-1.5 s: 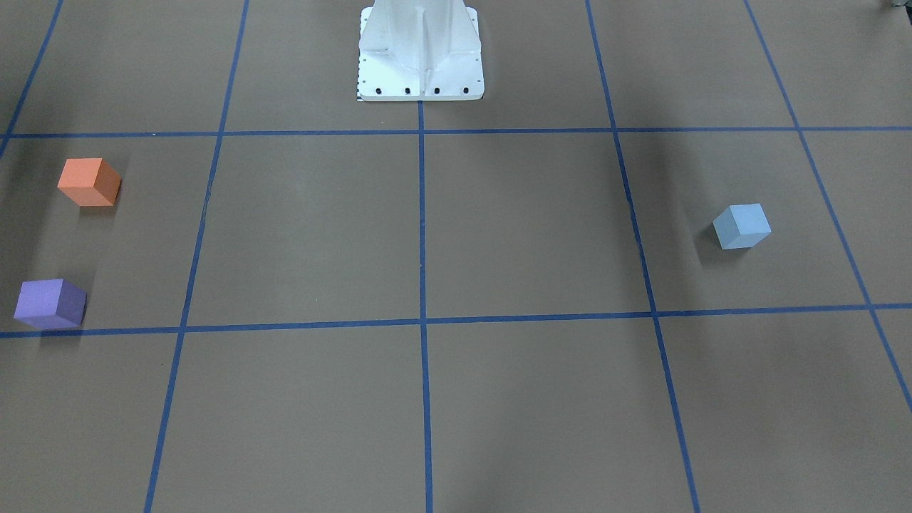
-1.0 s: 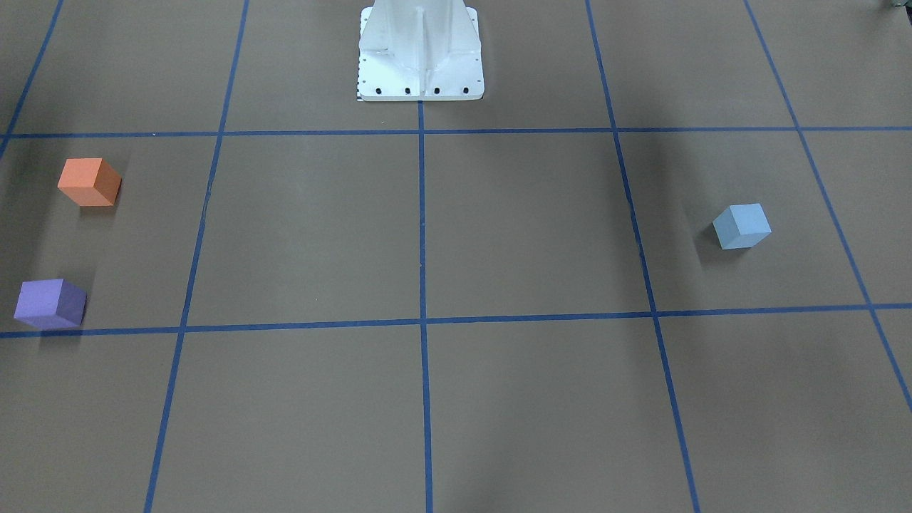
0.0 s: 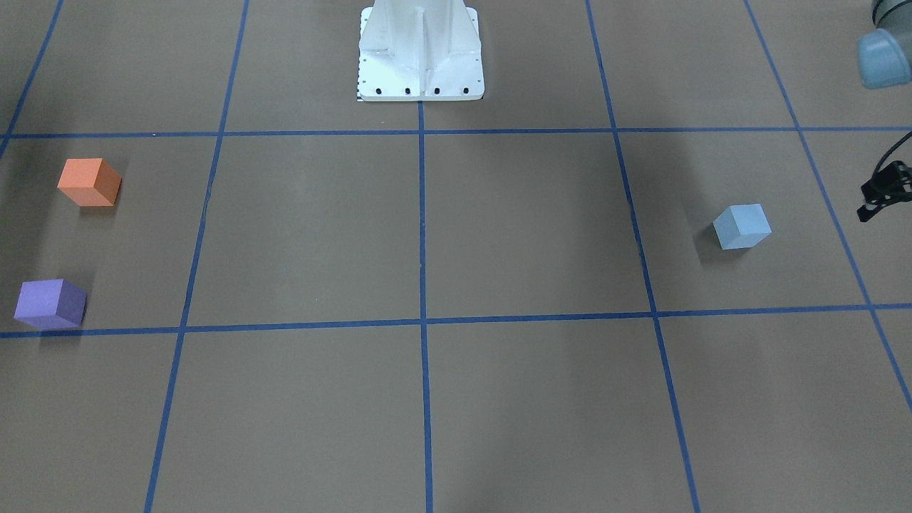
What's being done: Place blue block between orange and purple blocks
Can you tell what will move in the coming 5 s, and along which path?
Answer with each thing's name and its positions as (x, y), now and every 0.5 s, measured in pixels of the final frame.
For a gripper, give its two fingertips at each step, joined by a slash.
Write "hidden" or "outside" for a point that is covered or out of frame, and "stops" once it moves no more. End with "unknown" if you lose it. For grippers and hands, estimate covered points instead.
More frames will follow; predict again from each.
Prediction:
light blue block: (741, 227) (741, 227) (741, 227) (741, 227) (741, 227) (738, 226) (705, 214) (629, 211) (532, 221) (487, 237) (441, 253)
robot's left gripper: outside/(861, 218) (823, 226)/(773, 231) (780, 227)/(733, 233) (782, 222)/(734, 228) (771, 220)/(725, 226) (752, 224)/(718, 227) (725, 206)/(697, 208) (658, 203)/(627, 205) (514, 219)/(482, 222) (455, 255)/(423, 257) (444, 258)/(413, 259)

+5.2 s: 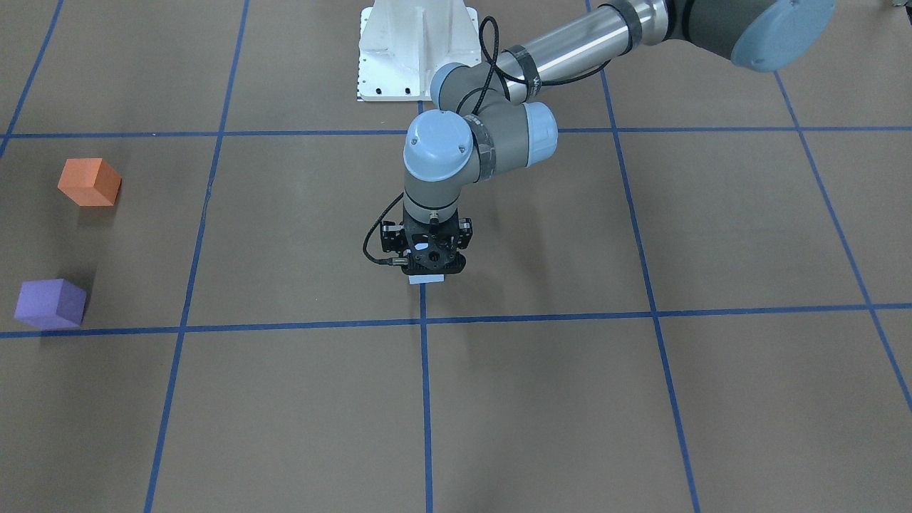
light blue block: (425, 259) (425, 259) (425, 259) (425, 259) (425, 259) (425, 259) (425, 259) (421, 258) (404, 254) (252, 230) (99, 206)
robot's left gripper: (444, 255)/(407, 256) (460, 238)/(405, 240) (562, 239)/(505, 244) (705, 240)/(646, 240) (776, 242)/(714, 240) stops
robot's right gripper: outside (78, 202)/(14, 212) (291, 192)/(228, 201) (428, 212)/(368, 218) (454, 232)/(400, 236) (448, 247)/(396, 253) (446, 256)/(396, 263) (440, 257)/(403, 262) (423, 246)/(389, 251) (282, 214)/(241, 214) (112, 187)/(68, 187)

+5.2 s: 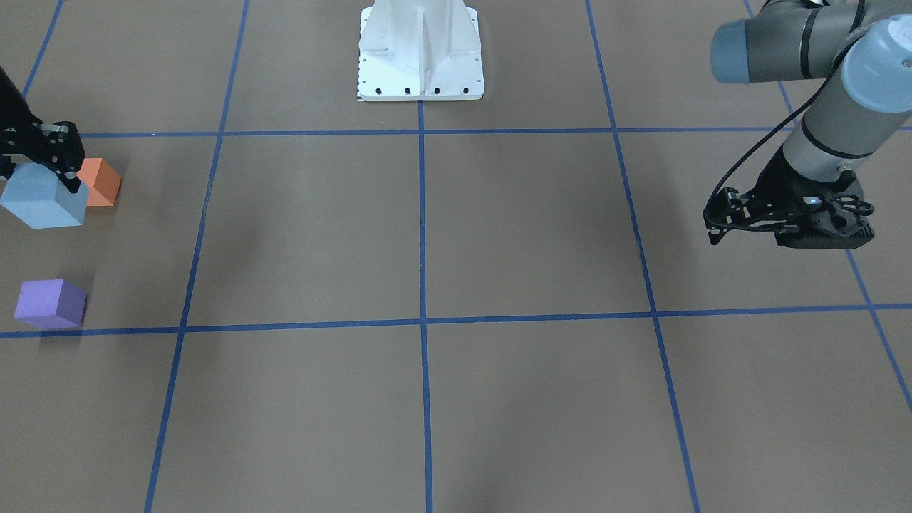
light blue block: (44, 197) (50, 211) (57, 226) (62, 237) stops
robot's left gripper: (776, 240)/(715, 239) (776, 241)/(714, 240) (775, 242)/(714, 240) (775, 242)/(714, 241) (775, 242)/(714, 240) (775, 242)/(714, 240) (791, 242)/(728, 240) (902, 233)/(833, 227) outside outside outside
robot's right gripper: (77, 190)/(33, 190) (56, 224)/(17, 225) (65, 231)/(28, 231) (85, 231)/(49, 232) (85, 232)/(50, 233) (94, 228)/(35, 230) (19, 223)/outside outside outside outside outside

